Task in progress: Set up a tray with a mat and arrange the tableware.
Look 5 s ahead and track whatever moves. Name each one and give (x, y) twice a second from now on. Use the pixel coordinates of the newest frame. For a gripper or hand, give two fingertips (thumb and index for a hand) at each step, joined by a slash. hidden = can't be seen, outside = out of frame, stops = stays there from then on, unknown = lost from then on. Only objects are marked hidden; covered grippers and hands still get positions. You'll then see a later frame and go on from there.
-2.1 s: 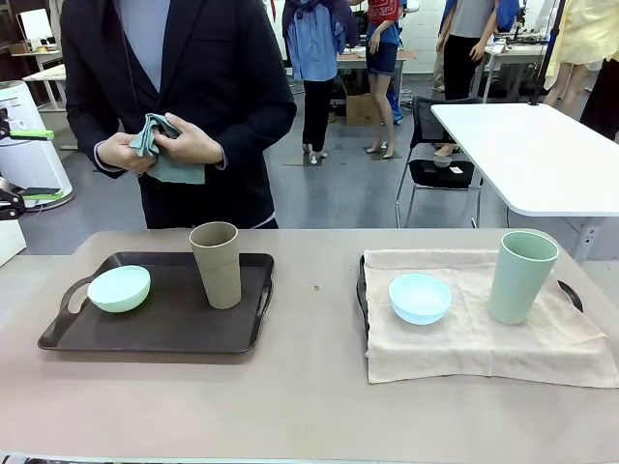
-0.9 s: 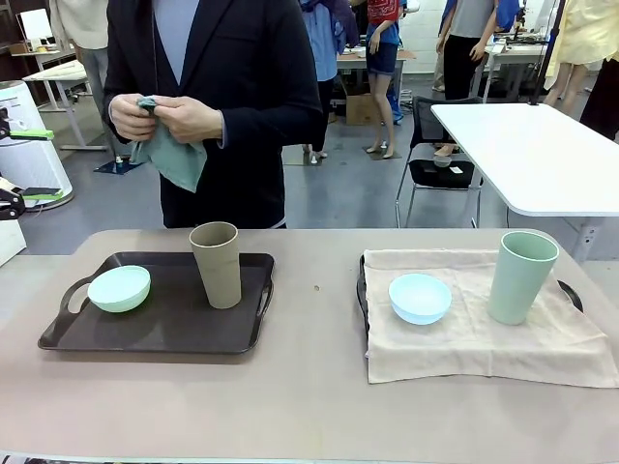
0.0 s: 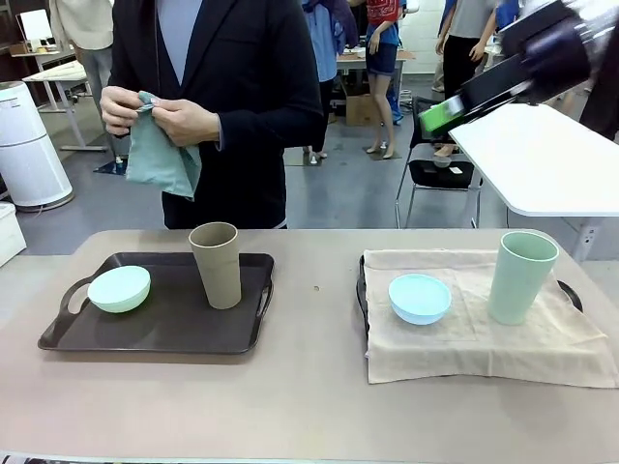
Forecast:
teal cloth mat: (162, 150) (148, 134) (127, 133) (130, 140) (135, 147) (142, 153) (148, 160) (155, 164) (161, 166) (155, 169) (139, 159)
hand on the left: (138, 96)/(142, 104) (122, 83)/(131, 95) (74, 56)/(81, 66) (73, 44)/(79, 54) (81, 41)/(85, 51) (103, 51)/(105, 62) (125, 61)/(125, 73) (135, 68)/(133, 79) (127, 71)/(124, 77) (105, 78)/(108, 87) (72, 72)/(65, 79)
hand on the right: (152, 101)/(152, 110) (151, 99)/(152, 110) (162, 123)/(168, 132) (173, 161)/(177, 169) (175, 169)/(177, 177) (161, 131)/(161, 140) (148, 93)/(146, 103) (139, 72)/(135, 81) (135, 74)/(132, 80) (133, 83)/(131, 86) (160, 77)/(156, 82)
robot's left gripper: outside outside (14, 175)/outside (15, 191)/outside (92, 230)/(50, 234) (88, 237)/(49, 237) (97, 247)/(62, 244) (101, 266)/(68, 262) (98, 275)/(66, 271) (99, 277)/(67, 273) (112, 286)/(80, 284)
robot's right gripper: (437, 128)/(433, 117) (486, 115)/(492, 92) (374, 163)/(367, 179) (332, 186)/(326, 208) (286, 227)/(294, 252) (283, 222)/(291, 247) (259, 246)/(261, 270) (252, 250)/(249, 273) (232, 261)/(230, 283) (231, 260)/(230, 283) (220, 269)/(220, 293)

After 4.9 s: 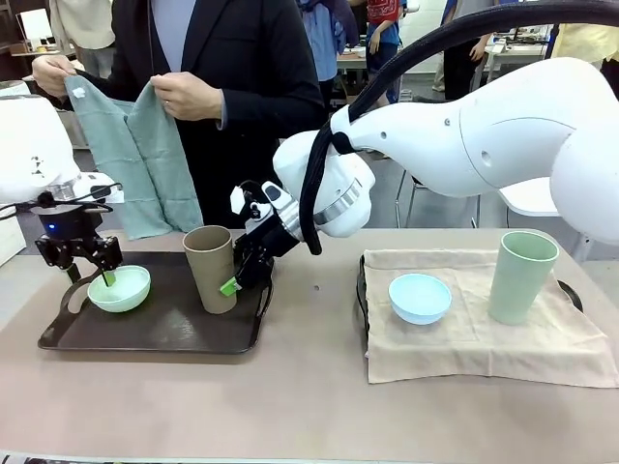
light green bowl: (119, 288) (119, 288) (119, 288) (122, 288) (118, 277) (92, 232) (75, 205) stops
tall brown cup: (212, 268) (210, 269) (205, 270) (205, 270) (201, 262) (182, 223) (173, 189) (172, 195) stops
teal cloth mat: (139, 160) (138, 158) (145, 147) (154, 136) (162, 130) (163, 142) (161, 198) (168, 251) (158, 291) (157, 313) (158, 316)
hand on the left: (74, 72)/(68, 78) (60, 72)/(54, 79) (54, 63)/(52, 70) (54, 51)/(55, 59) (57, 46)/(61, 57) (58, 66)/(61, 77) (54, 157)/(50, 165) (45, 251)/(36, 259) (36, 297)/(24, 312) (32, 316)/(25, 342) (53, 265)/(48, 286)
hand on the right: (155, 77)/(150, 80) (180, 75)/(179, 88) (208, 66)/(206, 77) (217, 53)/(220, 65) (227, 46)/(232, 58) (238, 67)/(243, 79) (249, 163)/(252, 175) (251, 247)/(249, 259) (242, 299)/(244, 321) (234, 313)/(239, 350) (255, 262)/(255, 287)
robot's left gripper: (109, 284)/(77, 282) (114, 289)/(83, 287) (106, 292)/(97, 291) (105, 292)/(100, 291) (102, 287)/(100, 286) (61, 225)/(59, 225) (47, 205)/(45, 205) stops
robot's right gripper: (222, 268)/(222, 292) (211, 271)/(212, 295) (203, 286)/(204, 294) (202, 289)/(203, 292) (204, 278)/(206, 298) (178, 228)/(181, 252) (174, 206)/(177, 232) stops

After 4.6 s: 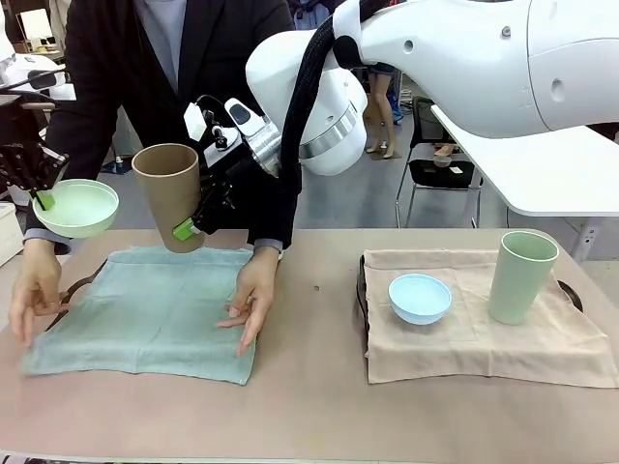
light green bowl: (75, 208) (75, 208) (75, 208) (75, 208) (80, 214) (100, 244) (121, 273) (129, 284) (143, 289) (144, 295) (144, 296)
tall brown cup: (172, 196) (172, 196) (172, 196) (172, 196) (176, 202) (192, 229) (209, 256) (214, 264) (213, 272) stops
hand on the left: (31, 319)/(26, 347) (59, 252)/(54, 270) (86, 198)/(81, 209) (113, 197)/(109, 208) (142, 198)/(144, 210) (158, 212)/(156, 223) (174, 225)/(169, 237) (164, 229)/(158, 240) (156, 231)/(150, 241) (153, 230)/(147, 241) (150, 229)/(144, 241)
hand on the right: (233, 314)/(238, 355) (260, 249)/(259, 270) (284, 197)/(280, 204) (294, 203)/(292, 209) (295, 205)/(290, 210) outside outside outside outside outside outside
robot's left gripper: (48, 206)/(45, 206) (48, 206)/(45, 206) (48, 206)/(45, 206) (48, 206)/(45, 206) (48, 206)/(45, 206) (54, 214)/(52, 214) (100, 279)/(98, 279) (105, 286)/(103, 286) (126, 286)/(118, 286) (133, 302)/(117, 301) (133, 299)/(106, 296)
robot's right gripper: (173, 208)/(175, 234) (173, 208)/(176, 234) (173, 208)/(176, 234) (173, 208)/(176, 234) (173, 208)/(176, 234) (185, 222)/(188, 246) (209, 271)/(213, 292) (212, 275)/(215, 296) (211, 282)/(214, 303) (211, 280)/(215, 305) (218, 278)/(221, 302)

